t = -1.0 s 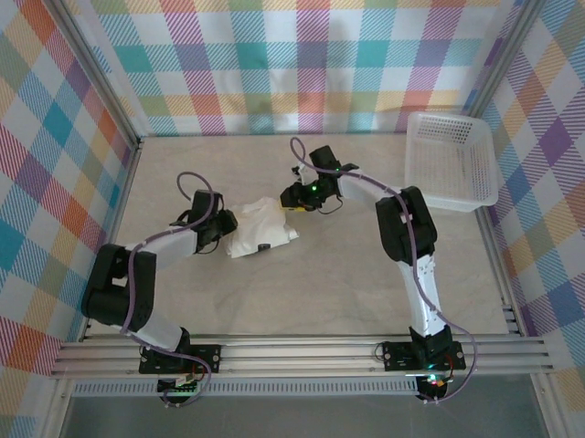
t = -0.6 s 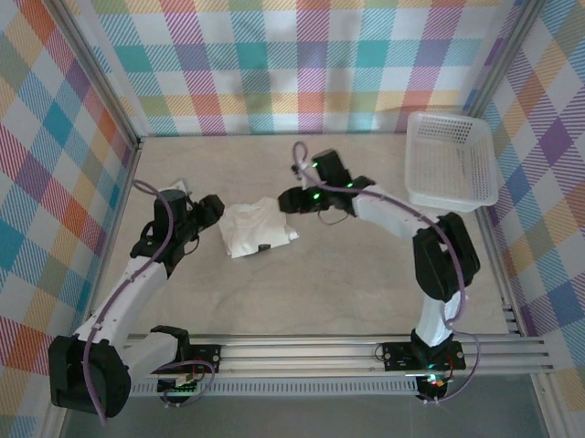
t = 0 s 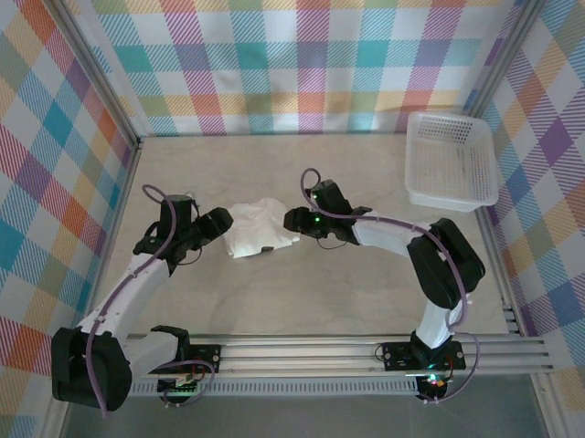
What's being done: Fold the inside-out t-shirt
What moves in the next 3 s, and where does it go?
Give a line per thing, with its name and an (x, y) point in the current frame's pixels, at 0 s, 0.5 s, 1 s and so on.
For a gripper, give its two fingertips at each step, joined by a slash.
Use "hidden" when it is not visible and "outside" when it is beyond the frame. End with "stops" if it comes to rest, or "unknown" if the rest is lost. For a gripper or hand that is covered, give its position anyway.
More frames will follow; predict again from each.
white folded t-shirt: (258, 227) (225, 217) (197, 208) (183, 184) (166, 158) stops
robot's left gripper: (210, 230)/(228, 218) (199, 228)/(220, 214) (189, 233)/(203, 216) (186, 198)/(191, 190) (165, 170)/(172, 160) (163, 190)/(184, 172) (180, 237)/(211, 231)
robot's right gripper: (285, 224)/(296, 227) (228, 219)/(237, 224) (255, 201)/(267, 206) (286, 207)/(299, 212) (300, 198)/(314, 203) (380, 202)/(414, 207) (393, 215)/(423, 218)

